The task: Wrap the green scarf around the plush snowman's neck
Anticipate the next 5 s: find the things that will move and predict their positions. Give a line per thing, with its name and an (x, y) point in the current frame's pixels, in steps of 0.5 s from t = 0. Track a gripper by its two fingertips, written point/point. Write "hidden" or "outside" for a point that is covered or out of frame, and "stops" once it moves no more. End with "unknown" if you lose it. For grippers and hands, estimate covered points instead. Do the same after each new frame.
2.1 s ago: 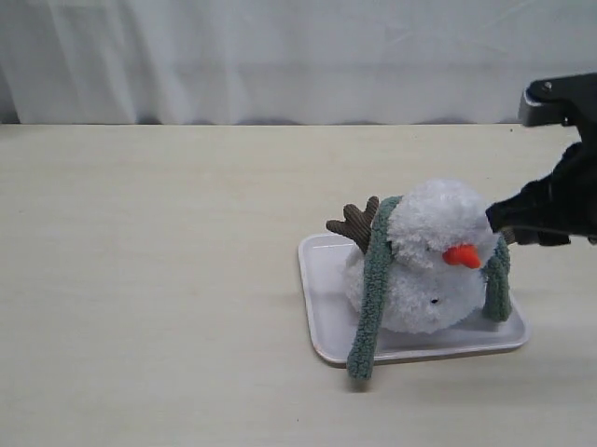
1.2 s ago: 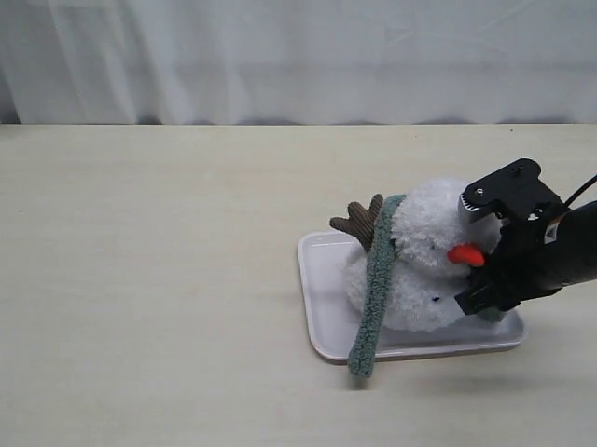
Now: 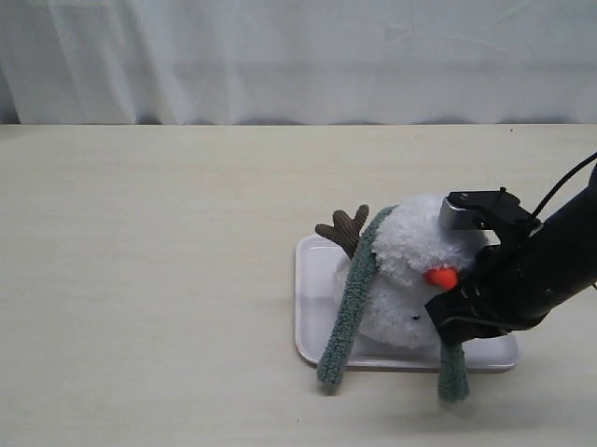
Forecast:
green scarf: (401, 292) (403, 289) (403, 289) (403, 289) (403, 289) (404, 289) (407, 289) (417, 291) (431, 294) stops
white plush snowman: (410, 271) (413, 264) (413, 264) (413, 264) (413, 264) (413, 264) (413, 264) (415, 266) (420, 269) stops
robot's right gripper: (442, 335)/(456, 332) (406, 395)/(440, 395) (317, 368)/(350, 350) (315, 400)/(355, 382) (296, 399)/(342, 378) (308, 365)/(356, 356) (320, 354)/(353, 352) (377, 370)/(381, 369) (440, 386)/(444, 383) (435, 393)/(451, 382) (464, 407)/(490, 385)

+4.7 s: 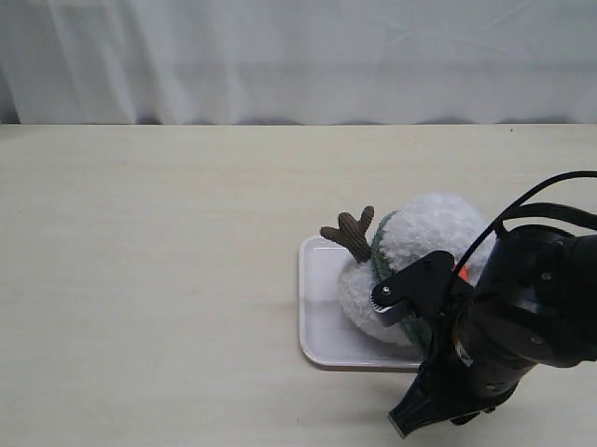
green scarf: (435, 295) (429, 297) (429, 297) (429, 297) (429, 297) (429, 297) (414, 293) (388, 285) (380, 284) stops
white plush snowman: (423, 269) (421, 266) (421, 266) (421, 266) (421, 266) (421, 266) (407, 263) (383, 257) (376, 256) stops
white rectangular tray: (410, 304) (410, 304) (410, 304) (410, 304) (410, 304) (410, 304) (397, 300) (375, 295) (370, 293) stops
robot's right gripper: (441, 403)/(467, 383) (470, 408)/(496, 386) (469, 343)/(500, 324) (580, 265)/outside (543, 325)/(565, 330) (504, 322)/(523, 325) (486, 325)/(505, 326) (458, 311)/(477, 312) (458, 290)/(477, 291) (489, 189)/(510, 188) outside

